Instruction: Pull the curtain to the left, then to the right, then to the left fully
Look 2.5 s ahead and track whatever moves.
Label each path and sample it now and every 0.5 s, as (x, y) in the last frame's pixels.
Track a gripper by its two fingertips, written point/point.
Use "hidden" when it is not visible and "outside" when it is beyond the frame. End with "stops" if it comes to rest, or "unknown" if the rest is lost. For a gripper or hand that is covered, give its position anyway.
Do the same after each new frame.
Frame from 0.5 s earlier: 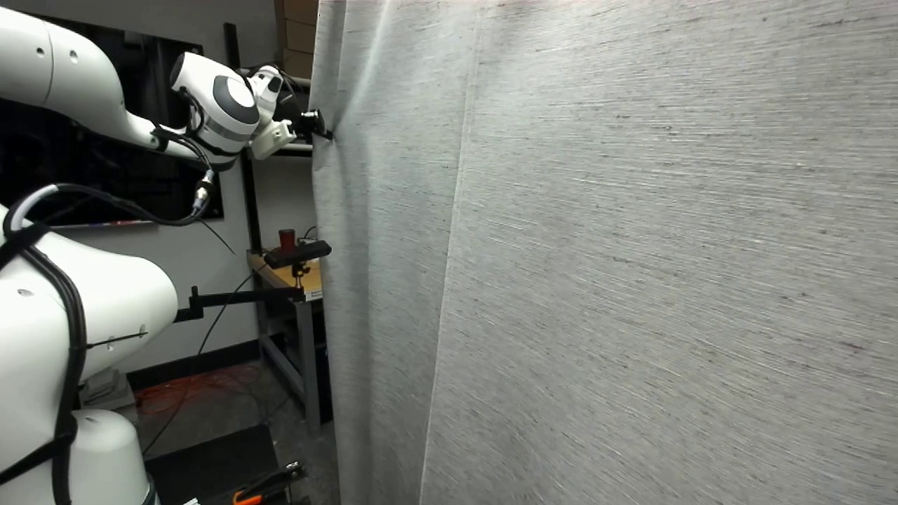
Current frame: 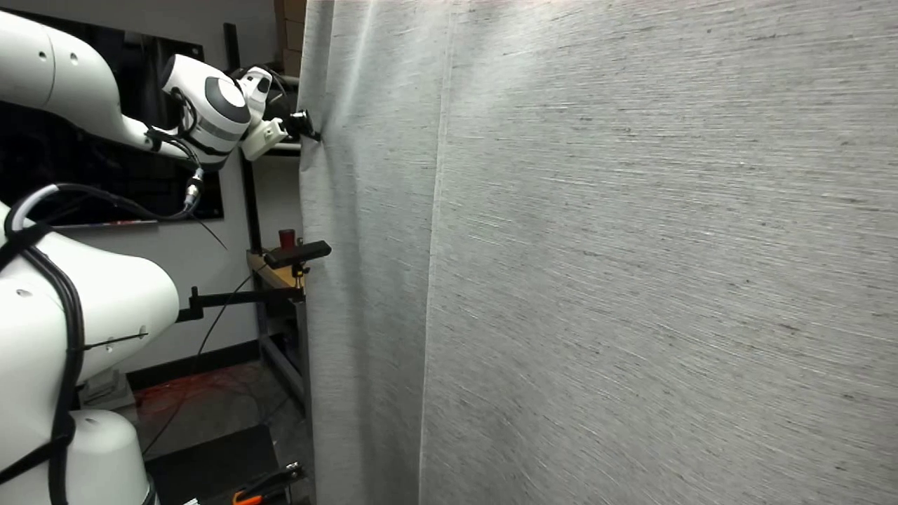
gray curtain: (600, 251) (597, 251) (596, 251) (594, 250) (587, 250) (581, 250)
robot gripper: (321, 136)/(319, 140) (315, 133)/(312, 138) (314, 133)/(311, 137) (308, 132)/(305, 136) (292, 128)/(289, 132) (279, 125)/(276, 129)

